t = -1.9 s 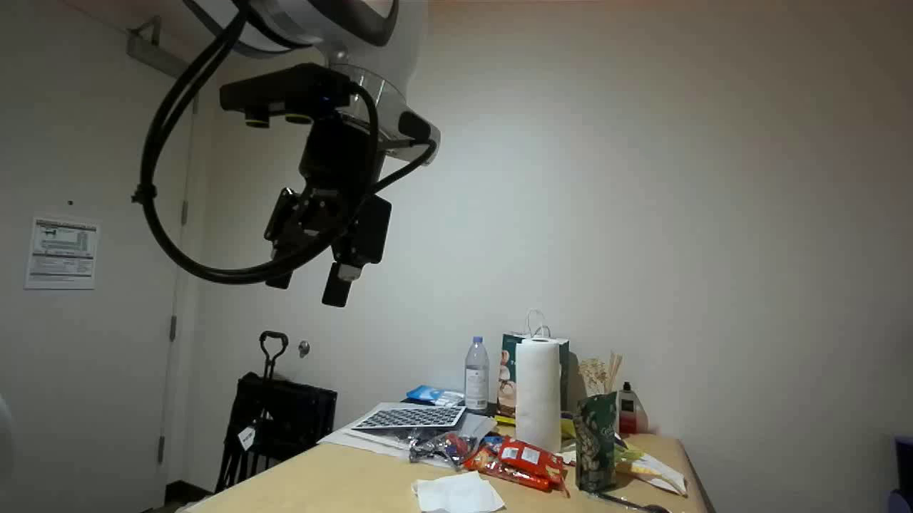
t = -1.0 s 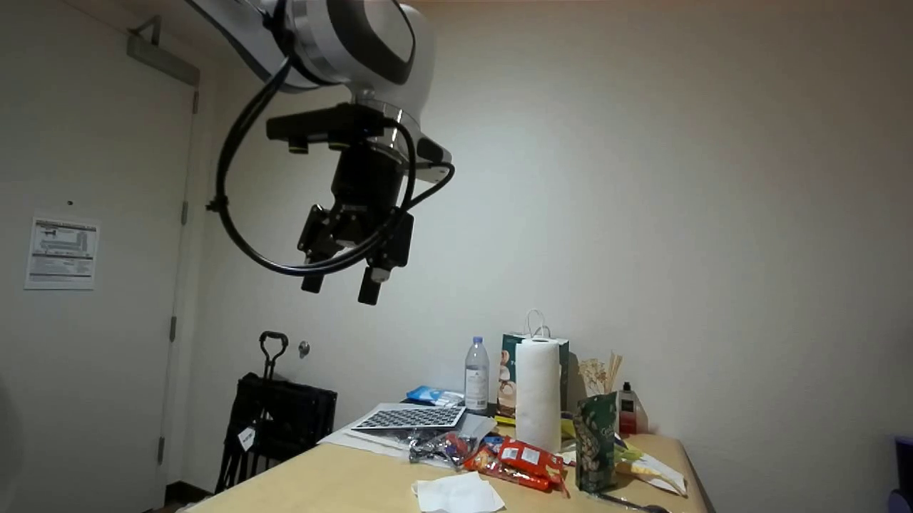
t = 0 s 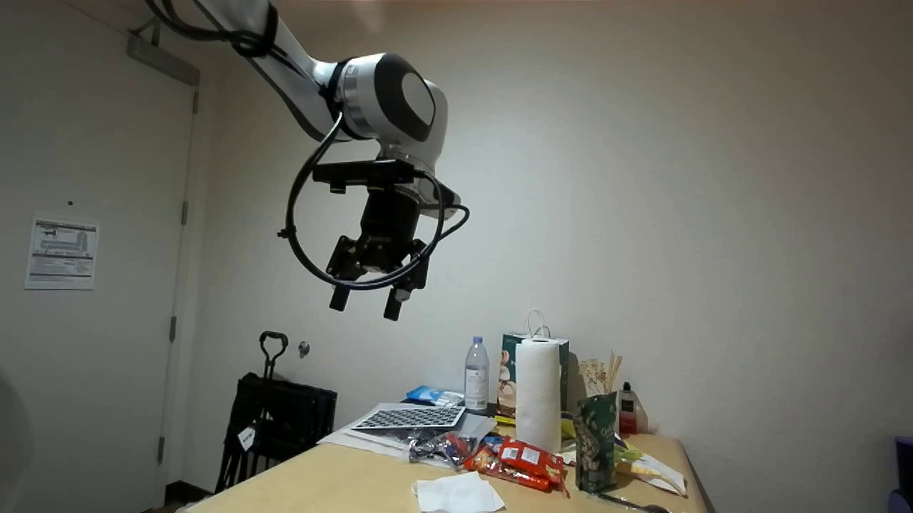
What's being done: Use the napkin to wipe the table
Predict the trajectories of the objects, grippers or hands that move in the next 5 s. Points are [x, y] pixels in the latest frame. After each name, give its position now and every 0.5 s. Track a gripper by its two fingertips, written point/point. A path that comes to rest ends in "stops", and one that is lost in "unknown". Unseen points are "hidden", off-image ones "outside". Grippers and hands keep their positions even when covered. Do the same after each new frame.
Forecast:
gripper: [388, 318]/[339, 311] [401, 378]/[349, 365] [401, 386]/[348, 372] [391, 399]/[353, 387] [397, 399]/[363, 388] [432, 433]/[409, 422] [439, 446]/[417, 436] [443, 459]/[434, 451] [444, 463]/[435, 457] [458, 487]/[441, 479] [456, 473]/[443, 465]

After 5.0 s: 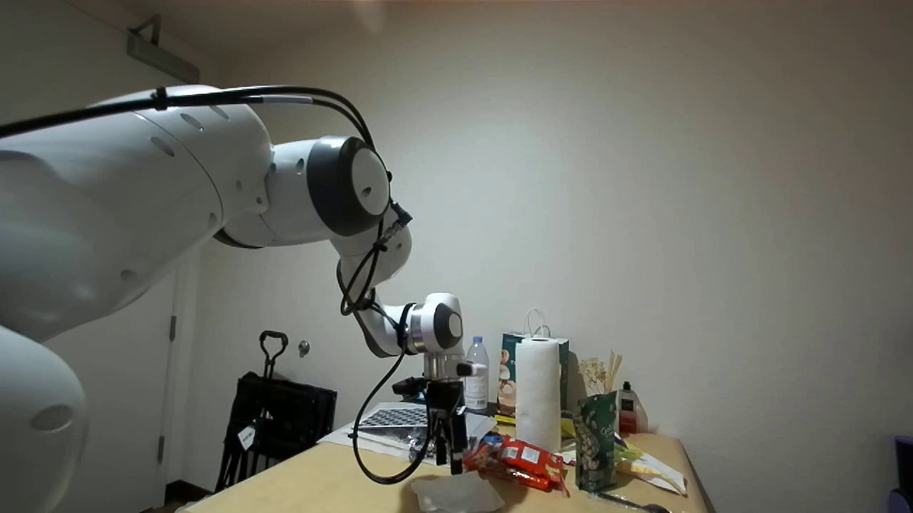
white paper napkin: [458, 494] [458, 494] [458, 495] [460, 495] [460, 497] [459, 499] [455, 502] [454, 503] [474, 510] hidden hidden
gripper: [456, 473]/[443, 465] [452, 464]/[440, 457] [464, 484]/[441, 476] [457, 503]/[441, 495] [451, 504]/[442, 499] [446, 503]/[440, 499] [436, 510]/[436, 510] outside/[432, 512] outside outside outside

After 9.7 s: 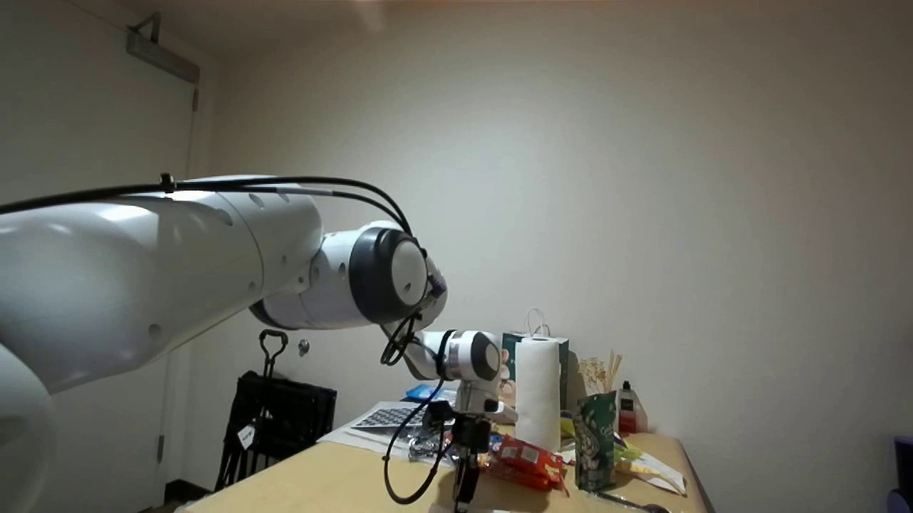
white paper napkin: [478, 510] [457, 510] [436, 509] [419, 509] [417, 512] hidden hidden hidden hidden hidden hidden

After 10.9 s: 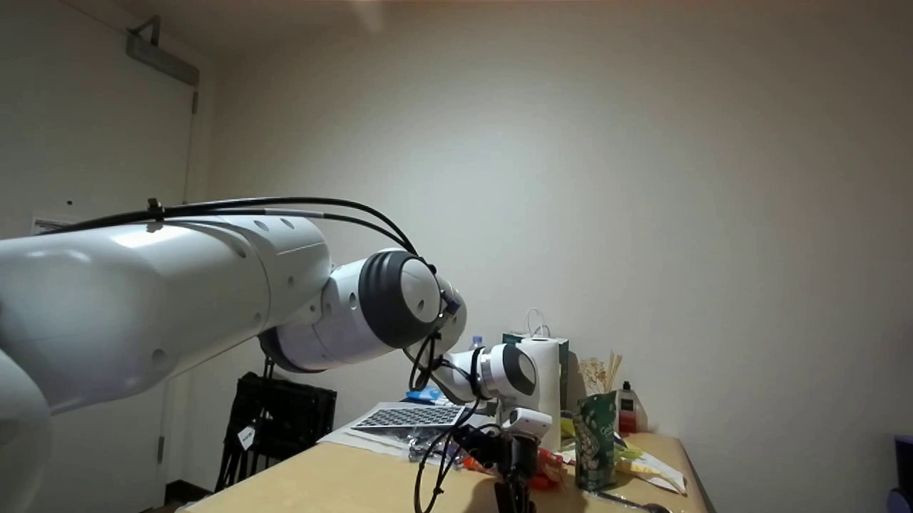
white paper napkin: hidden hidden [488, 512] [489, 509] [487, 508] [486, 503] [485, 500] [483, 500] [480, 500] [475, 501] [471, 502]
gripper: outside outside outside outside outside [474, 511]/[473, 511] [473, 508]/[472, 508] [470, 509]/[470, 509] [469, 509]/[469, 509] [469, 509]/[468, 509] outside

